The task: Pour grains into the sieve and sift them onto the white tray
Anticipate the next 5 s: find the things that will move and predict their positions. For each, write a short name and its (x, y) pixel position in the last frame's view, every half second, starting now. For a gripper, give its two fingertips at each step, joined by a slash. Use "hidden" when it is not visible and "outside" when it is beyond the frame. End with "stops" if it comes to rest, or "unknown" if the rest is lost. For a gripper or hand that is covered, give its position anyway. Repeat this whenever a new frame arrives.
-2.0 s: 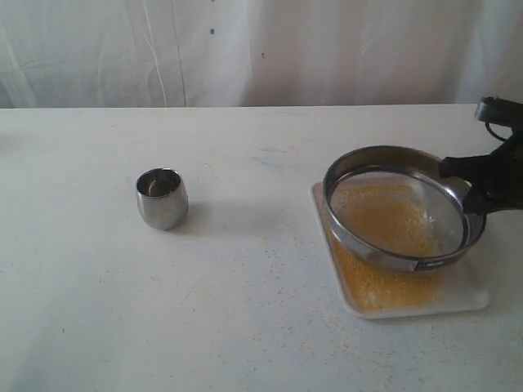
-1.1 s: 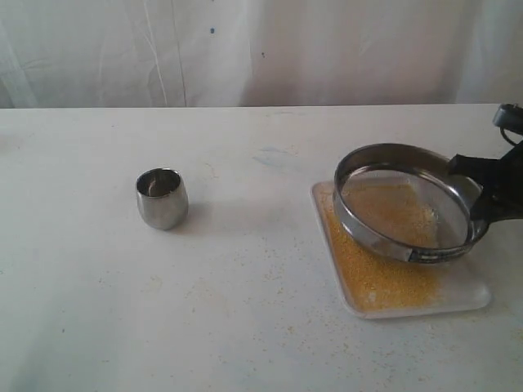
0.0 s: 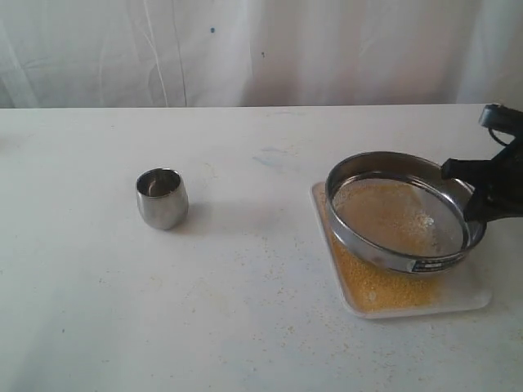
round metal sieve: (405, 212) (407, 209) (408, 203) (407, 188) (399, 195) (396, 212) (405, 180) (409, 186) (404, 220) (409, 174) (401, 220)
robot's right gripper: (473, 217)/(476, 218) (475, 213)/(478, 214) (473, 221)/(477, 222) (470, 218)/(474, 220) (469, 207)/(472, 209) (464, 231)/(467, 233) (472, 202)/(475, 203) (472, 209)/(476, 211) (472, 229)/(476, 230) (472, 195)/(475, 196) (467, 228)/(470, 230)

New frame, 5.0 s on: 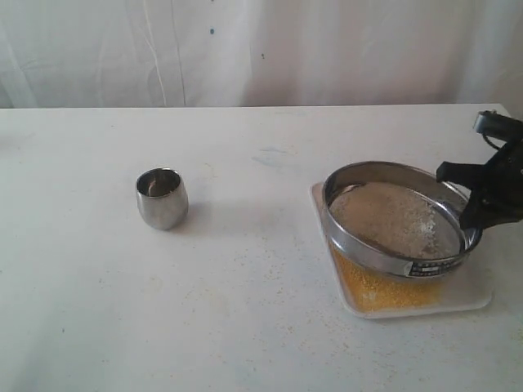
round metal sieve: (401, 220) (398, 207) (391, 222) (396, 207) (392, 221) (403, 203) (425, 156) (435, 140) (439, 135) (431, 152) (391, 229)
robot's right gripper: (467, 228)/(470, 230) (458, 235)/(461, 236) (456, 227)/(459, 228) (461, 222)/(464, 223) (459, 219)/(463, 220) (472, 211)/(475, 212) (501, 173)/(505, 174) (520, 150)/outside (521, 147)/outside (507, 159)/(512, 160) (459, 232)/(463, 233)

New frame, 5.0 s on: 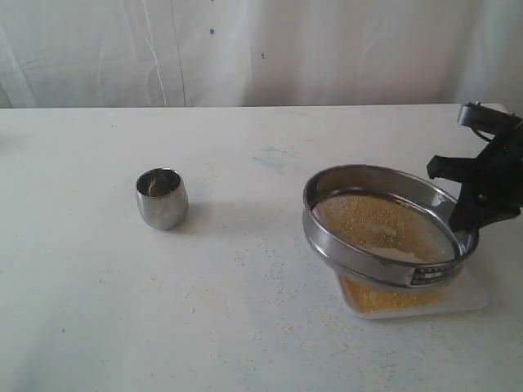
round metal sieve: (391, 229) (397, 203) (399, 207) (395, 215) stops
robot's right gripper: (459, 232)/(463, 233) (464, 216)/(467, 216) (466, 210)/(470, 211) (446, 220)/(475, 227) (500, 195)/(501, 195) outside outside outside outside outside outside

